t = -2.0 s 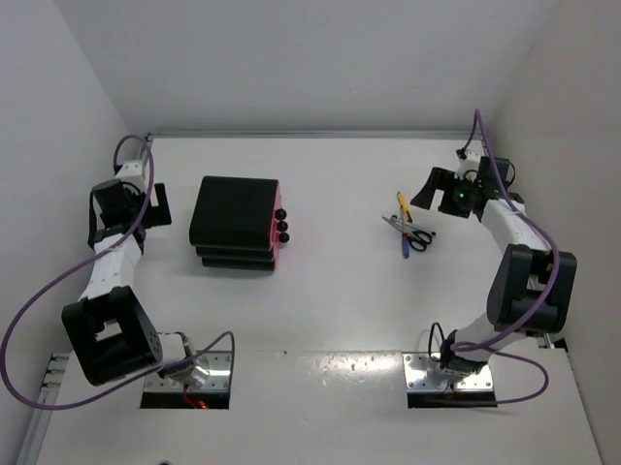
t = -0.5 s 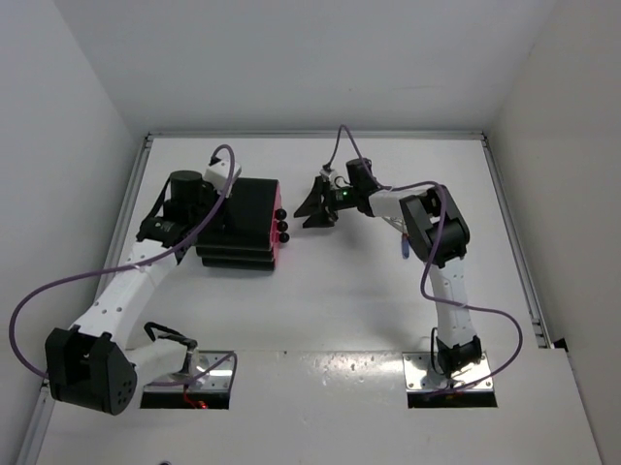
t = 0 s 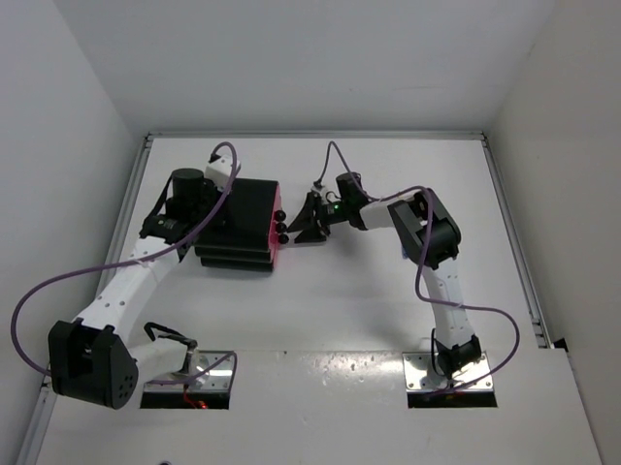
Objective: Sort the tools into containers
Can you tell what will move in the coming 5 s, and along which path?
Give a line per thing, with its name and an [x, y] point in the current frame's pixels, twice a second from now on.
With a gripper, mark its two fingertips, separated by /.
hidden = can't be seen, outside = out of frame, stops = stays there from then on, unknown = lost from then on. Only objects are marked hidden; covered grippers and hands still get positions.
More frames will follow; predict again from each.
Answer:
pink drawer with black knob: [245, 238] [245, 238] [260, 238] [278, 238] [295, 238] stops
robot's left gripper: [224, 201]/[224, 201] [224, 200]/[224, 200] [225, 199]/[225, 199] [225, 198]/[225, 198] [225, 198]/[225, 198] [225, 197]/[225, 197] [214, 193]/[231, 200] stops
robot's right gripper: [287, 232]/[294, 241] [283, 240]/[290, 249] [281, 240]/[284, 244] [304, 237]/[307, 242] [331, 239]/[333, 244] [335, 238]/[341, 248] [393, 200]/[400, 201] [410, 245]/[417, 245] [404, 246]/[411, 246] [402, 250]/[410, 249] [403, 253]/[405, 253]

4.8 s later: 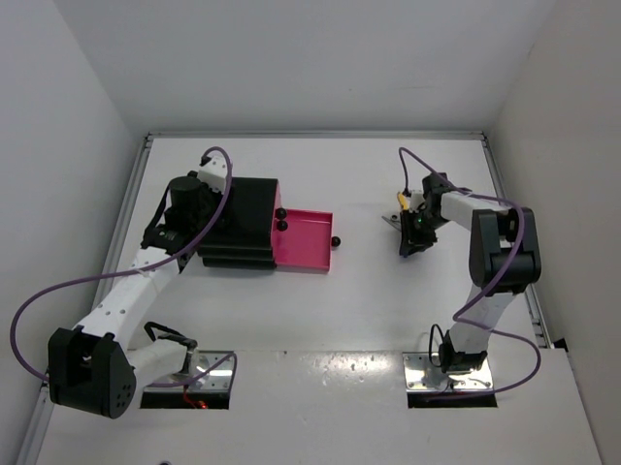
blue-handled screwdriver: [404, 234] [386, 224] [354, 230] [325, 238] [310, 239] stops
robot's left gripper: [210, 194]/[228, 201] [209, 194]/[228, 200] [203, 191]/[233, 201] [197, 191]/[230, 200] [184, 194]/[219, 199] [183, 194]/[218, 199] [186, 194]/[221, 200] [196, 196]/[225, 203] [188, 195]/[207, 198] [194, 195]/[207, 198] [198, 196]/[206, 198]
robot's right gripper: [401, 253]/[407, 253] [404, 255]/[406, 255] [370, 250]/[371, 249] [342, 251]/[343, 251] [329, 252]/[330, 251] [324, 253]/[325, 253] [316, 250]/[324, 246] [344, 229]/[351, 226] [355, 251]/[359, 256] [358, 254]/[363, 260] [345, 243]/[350, 248]

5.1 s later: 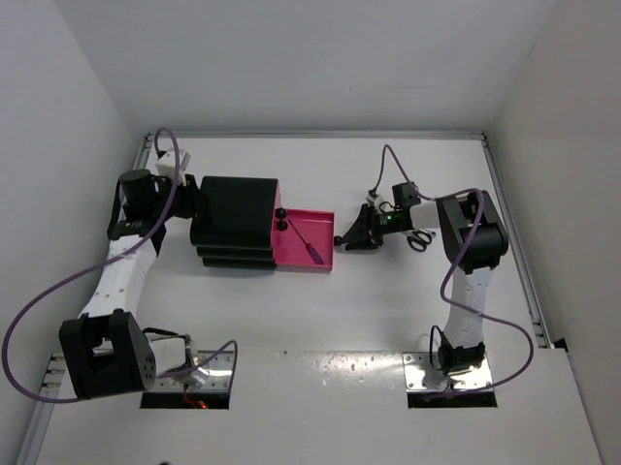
pink drawer with black knob: [302, 239] [299, 239] [276, 238] [258, 237] [246, 236] stops
blue-handled screwdriver: [307, 242] [304, 242] [285, 241] hidden hidden hidden hidden hidden hidden hidden hidden
robot's left gripper: [198, 196]/[206, 198] [198, 195]/[205, 197] [199, 194]/[204, 196] [200, 194]/[201, 194] [201, 194]/[201, 194] [199, 194]/[202, 194] [181, 198]/[201, 201] [206, 207]/[212, 209] [214, 206]/[218, 208] stops
robot's right gripper: [341, 242]/[345, 248] [332, 243]/[335, 247] [312, 244]/[315, 247] [292, 241]/[294, 245] [282, 241]/[284, 244] [280, 237]/[283, 242] [301, 222]/[305, 228] [302, 216]/[306, 221] [290, 225]/[293, 233] [280, 221]/[283, 229] [280, 221]/[281, 226]

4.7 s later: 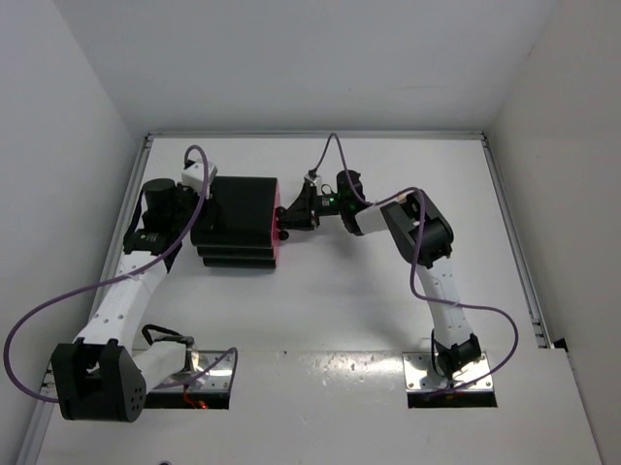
pink drawer with black knob: [244, 224] [260, 224] [276, 224] [290, 228] [299, 230] stops
yellow utility knife: [405, 207] [405, 207] [405, 207] hidden hidden [405, 207] [405, 207] [405, 207] [388, 199] [362, 198] [334, 222]
robot's left gripper: [215, 204]/[220, 206] [215, 201]/[218, 202] [215, 201]/[218, 202] [215, 200]/[218, 201] [215, 200]/[218, 201] [209, 197]/[221, 202] stops
robot's right gripper: [279, 220]/[282, 226] [284, 221]/[285, 226] [316, 219]/[317, 224] [333, 226]/[335, 231] [335, 234]/[340, 245] [388, 185]/[398, 187] [399, 204]/[413, 201] [399, 208]/[407, 206] [399, 204]/[401, 204] [343, 201]/[345, 200] [306, 230]/[308, 229]

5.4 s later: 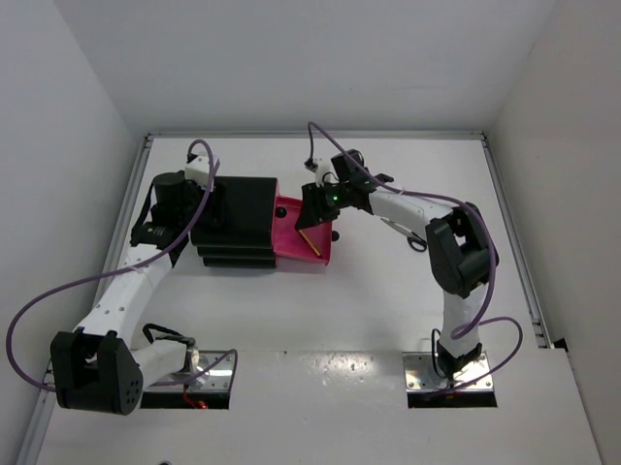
pink drawer with black knob: [299, 230] [299, 230] [299, 230] [299, 230] [299, 230] [299, 229] [284, 225] [262, 224] [243, 224] stops
yellow utility knife: [310, 243] [311, 243] [311, 243] [311, 243] [312, 243] [312, 242] [300, 236] [278, 236] hidden hidden hidden
robot's left gripper: [205, 195]/[226, 202] [211, 197]/[230, 204] [212, 198]/[231, 206] [212, 198]/[231, 206] [212, 197]/[231, 205] [213, 197]/[231, 204] [214, 197]/[231, 204] [214, 197]/[231, 204] [214, 197]/[231, 204] [211, 197]/[229, 203] [184, 191]/[204, 194]
robot's right gripper: [297, 227]/[306, 224] [334, 223]/[338, 225] [345, 230]/[346, 236] [342, 239]/[343, 247] [333, 231]/[334, 240] [332, 232]/[332, 237] [320, 221]/[320, 226] [299, 223]/[299, 227] [280, 222]/[281, 226] [281, 227]/[283, 236] [321, 203]/[322, 210]

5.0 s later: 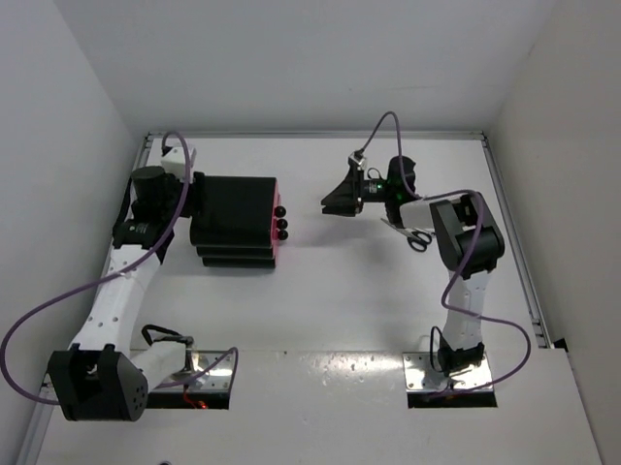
pink drawer with black knob: [240, 211] [240, 211] [240, 211] [240, 211] [240, 211] [248, 211] [276, 213] [293, 216] stops
robot's left gripper: [184, 191]/[204, 194] [167, 204]/[186, 204] [172, 210]/[190, 211] [172, 211]/[190, 212] [172, 212]/[190, 213] [173, 212]/[190, 213] [173, 212]/[190, 213] [173, 212]/[190, 213] [173, 212]/[190, 213] [174, 213]/[191, 214] [161, 208]/[188, 209]
robot's right gripper: [321, 203]/[322, 210] [298, 203]/[303, 207] [286, 213]/[291, 219] [281, 208]/[284, 214] [275, 209]/[278, 214] [281, 212]/[283, 215] [313, 214]/[314, 218] [333, 222]/[334, 225] [330, 225]/[332, 230] [331, 219]/[336, 228] [369, 202]/[373, 209]

